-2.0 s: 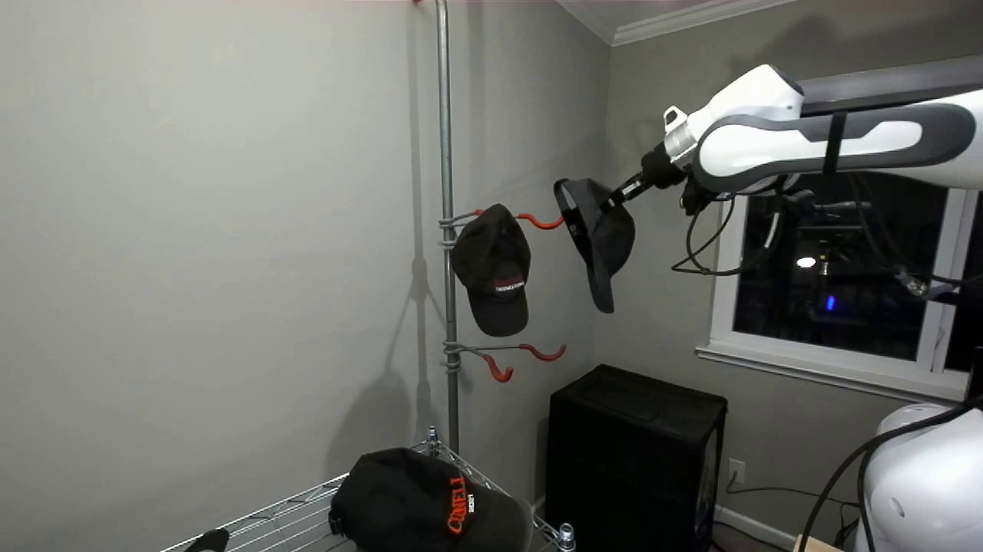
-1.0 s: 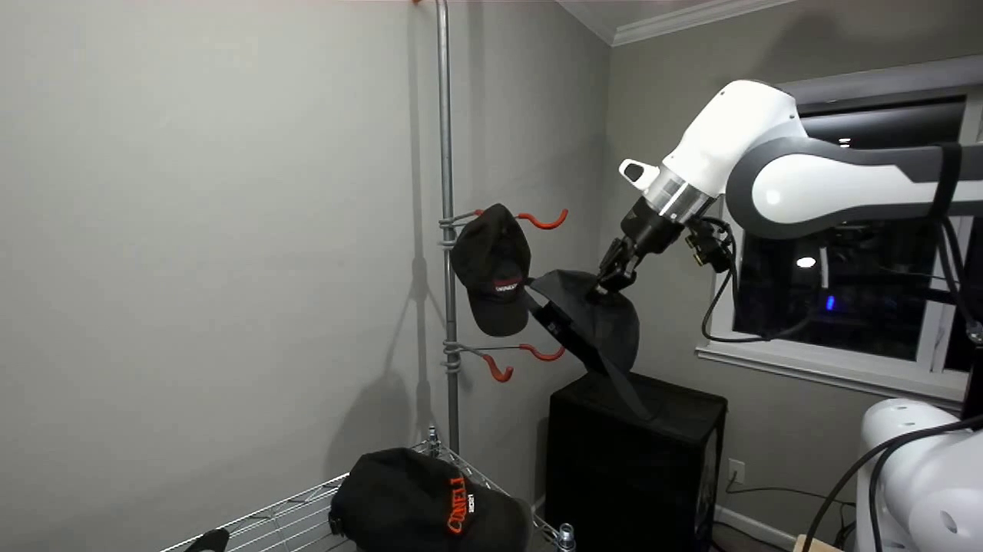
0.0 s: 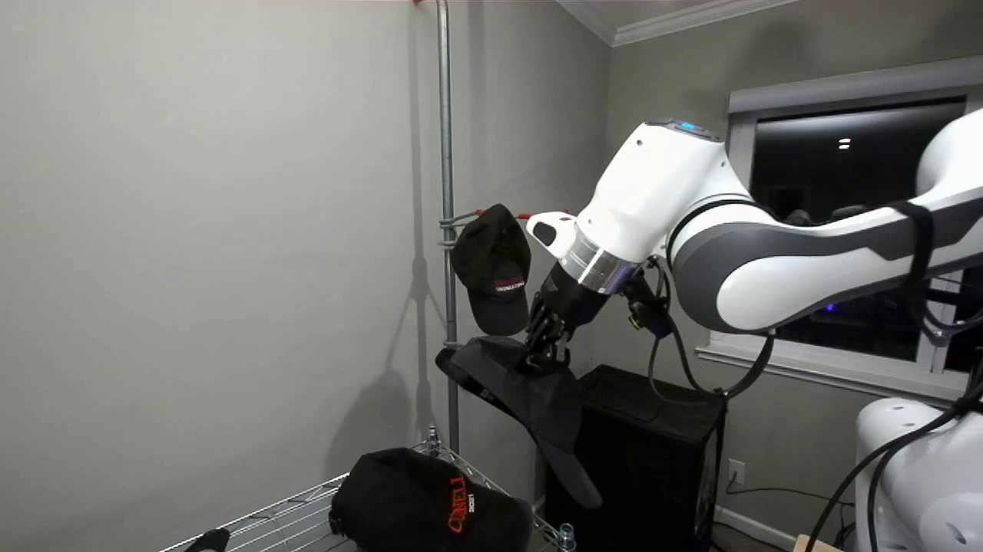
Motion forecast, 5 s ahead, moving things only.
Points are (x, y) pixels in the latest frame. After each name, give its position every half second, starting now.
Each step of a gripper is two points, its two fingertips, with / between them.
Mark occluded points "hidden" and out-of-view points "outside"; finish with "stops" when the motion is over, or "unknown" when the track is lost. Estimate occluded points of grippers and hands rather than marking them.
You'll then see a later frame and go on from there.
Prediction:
plain dark grey cap: (525, 402) (484, 433) (458, 472) (442, 485) (425, 497) (429, 497) (436, 503) stops
gripper: (523, 365)/(523, 368) (478, 401)/(478, 403) (447, 433)/(447, 436) (412, 457)/(412, 460) (390, 457)/(392, 484) (390, 415)/(390, 468) (429, 386)/(429, 441) (484, 334)/(476, 376) (511, 284)/(492, 314) (526, 271)/(504, 294) (538, 264)/(516, 282)

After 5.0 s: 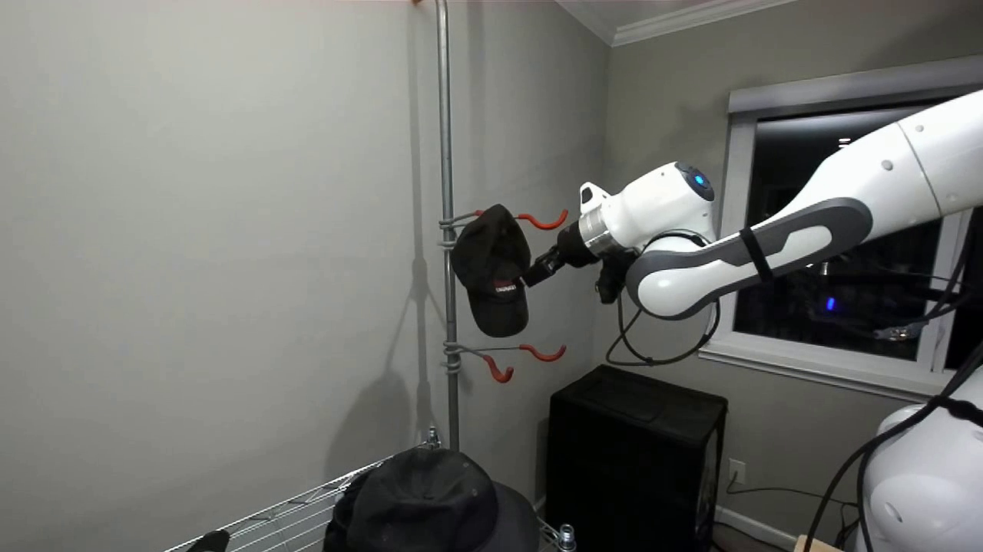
black cap with red and white lettering: (493, 267) (493, 267) (493, 267) (491, 267) (490, 267) (487, 267) (494, 266) (511, 261) (519, 250) (515, 252) (504, 301)
gripper: (538, 264)/(516, 282) (520, 265)/(503, 285) (528, 249)/(514, 271) (522, 240)/(513, 263) (511, 243)/(507, 260) (508, 250)/(507, 256) (511, 255)/(511, 255) (530, 245)/(530, 246) (540, 227)/(540, 227) (536, 225)/(536, 226) (527, 264)/(527, 265)

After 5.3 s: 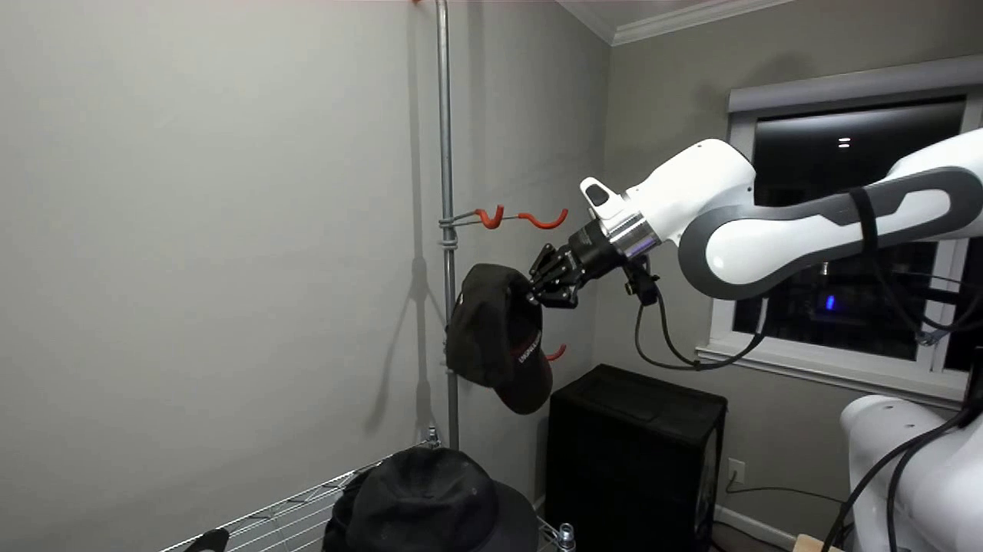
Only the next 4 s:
black cap with red and white lettering: (496, 334) (495, 402) (492, 439) (454, 454) (422, 459) (422, 469) stops
gripper: (516, 302)/(517, 303) (512, 359)/(513, 360) (508, 394)/(509, 395) (461, 405)/(461, 406) (418, 410)/(418, 411) (418, 428)/(417, 438) (418, 419)/(416, 447) (424, 381)/(421, 417) (498, 354)/(498, 388)

